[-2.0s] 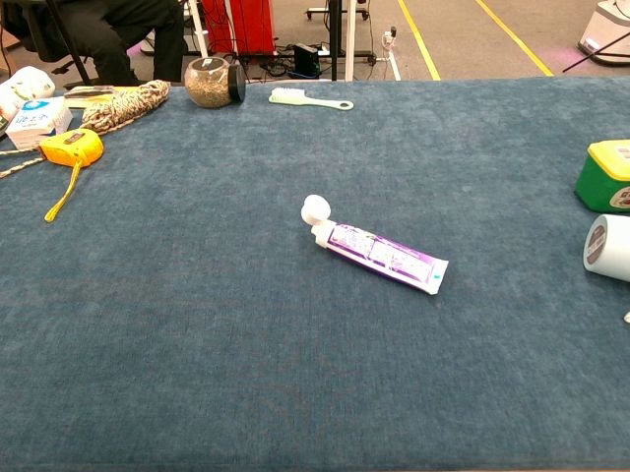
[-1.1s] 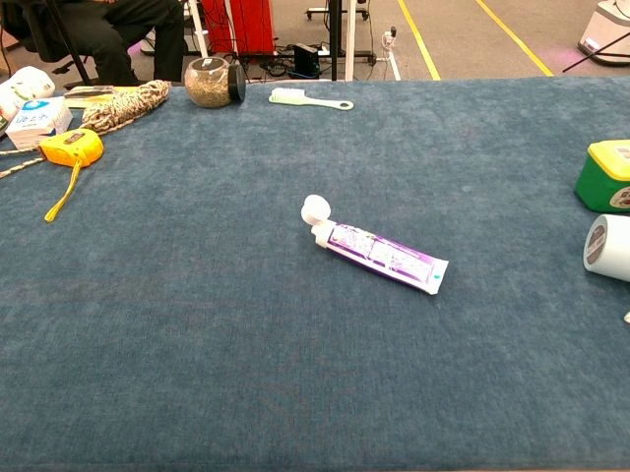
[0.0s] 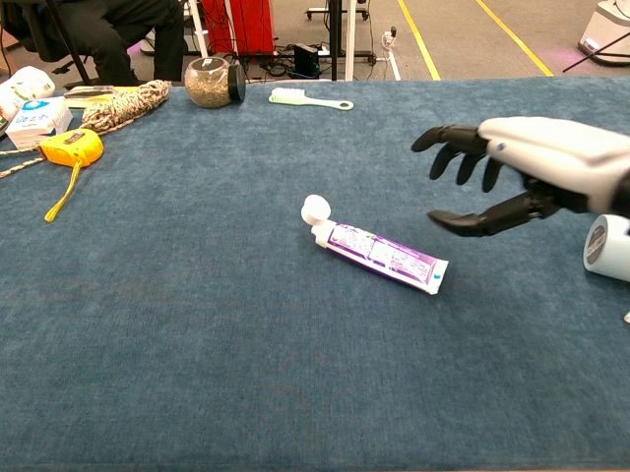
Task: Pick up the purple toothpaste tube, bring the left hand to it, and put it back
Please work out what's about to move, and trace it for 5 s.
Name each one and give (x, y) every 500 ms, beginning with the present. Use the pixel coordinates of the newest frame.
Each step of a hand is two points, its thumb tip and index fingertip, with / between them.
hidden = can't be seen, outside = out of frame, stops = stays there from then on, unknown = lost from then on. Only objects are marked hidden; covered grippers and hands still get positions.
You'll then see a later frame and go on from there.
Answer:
purple toothpaste tube: (377, 253) (377, 253) (377, 253) (377, 248) (376, 238) (375, 239) (375, 239) (376, 239) (379, 238) (377, 235) (368, 217)
right robot hand: (431, 215)/(414, 148) (381, 236)/(368, 164) (359, 249)/(347, 176) (377, 253)/(362, 181) (407, 244)/(388, 175) (398, 245)/(379, 187) (381, 256)/(373, 214) (385, 259)/(375, 222) (390, 257)/(374, 221) (383, 250)/(368, 218) (375, 231)/(363, 200)

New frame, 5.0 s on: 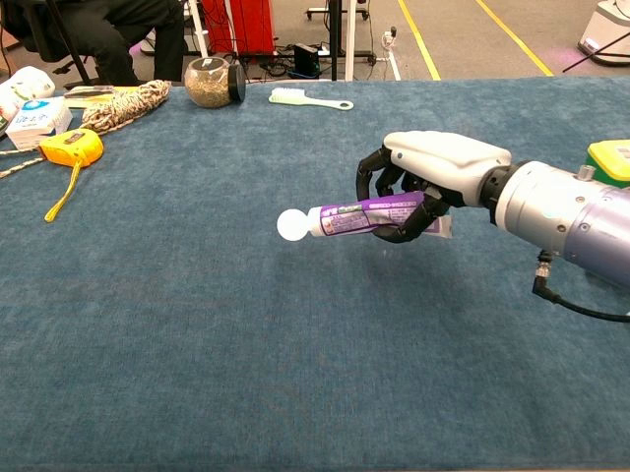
purple toothpaste tube: (368, 217) (376, 215) (383, 196) (391, 173) (392, 154) (386, 147) (386, 142) (385, 141) (363, 134) (345, 122) (343, 115)
left robot hand: outside outside outside (134, 116)/(178, 74) (231, 119)/(256, 81) (273, 106)/(285, 79) (283, 93)/(291, 76) (285, 76)/(291, 68) (291, 14)/(325, 38) (300, 0)/(365, 20) (301, 0)/(377, 21)
right robot hand: (375, 231)/(363, 200) (381, 230)/(373, 198) (386, 214)/(382, 177) (390, 192)/(389, 151) (391, 175)/(391, 130) (384, 170)/(384, 122) (382, 166)/(383, 115) (379, 164)/(380, 111) (357, 157)/(365, 104) (339, 148)/(351, 95) (332, 139)/(349, 89)

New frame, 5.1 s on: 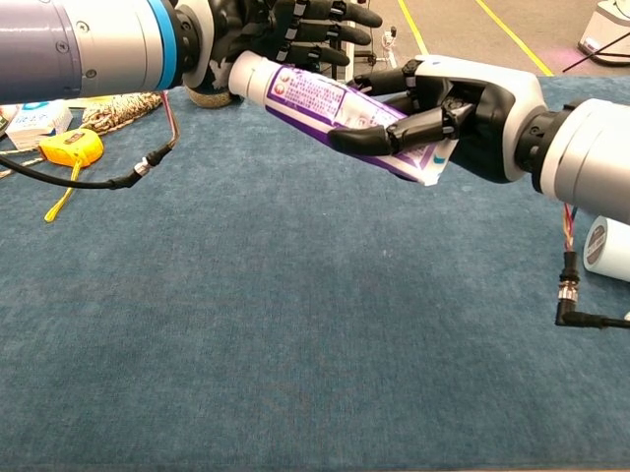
purple toothpaste tube: (343, 114) (346, 105) (359, 100) (364, 103) (384, 140) (400, 178) (370, 209) (356, 249) stops
left robot hand: (301, 0)/(379, 22) (303, 0)/(381, 19) (310, 0)/(387, 26) (295, 0)/(364, 21) (241, 0)/(279, 2) outside outside outside outside outside outside
right robot hand: (331, 138)/(348, 88) (330, 124)/(352, 76) (330, 110)/(355, 63) (338, 112)/(361, 68) (360, 151)/(376, 108) (378, 190)/(384, 154) (351, 220)/(354, 188) (352, 215)/(323, 151) (418, 164)/(393, 107) (553, 126)/(535, 88) outside

